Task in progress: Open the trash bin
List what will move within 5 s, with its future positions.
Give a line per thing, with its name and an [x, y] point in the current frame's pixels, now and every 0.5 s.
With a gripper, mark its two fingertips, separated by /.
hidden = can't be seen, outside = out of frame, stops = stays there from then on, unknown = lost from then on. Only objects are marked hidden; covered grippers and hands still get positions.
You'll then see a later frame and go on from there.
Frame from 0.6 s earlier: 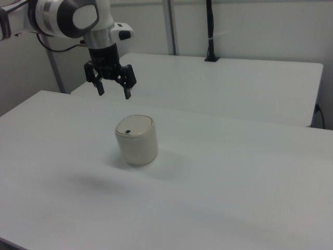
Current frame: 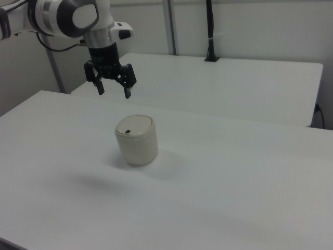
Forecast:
gripper: [128, 97]/[104, 94] [130, 98]/[105, 95] [130, 97]/[105, 94] [130, 97]/[105, 94] [129, 98]/[105, 95] [129, 98]/[106, 95] [120, 99]/[115, 99] [121, 99]/[121, 99] [120, 103]/[119, 102] [120, 115]/[120, 115] [122, 123]/[122, 123]

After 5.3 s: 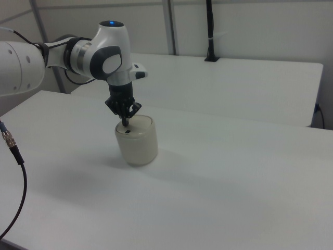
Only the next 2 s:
small cream trash bin: [137, 140] [137, 140] [138, 139] [138, 133] [138, 133]
gripper: [127, 125]/[126, 125] [127, 126]/[127, 126] [129, 124]/[128, 124] [129, 107]/[121, 106] [129, 103]/[104, 99]

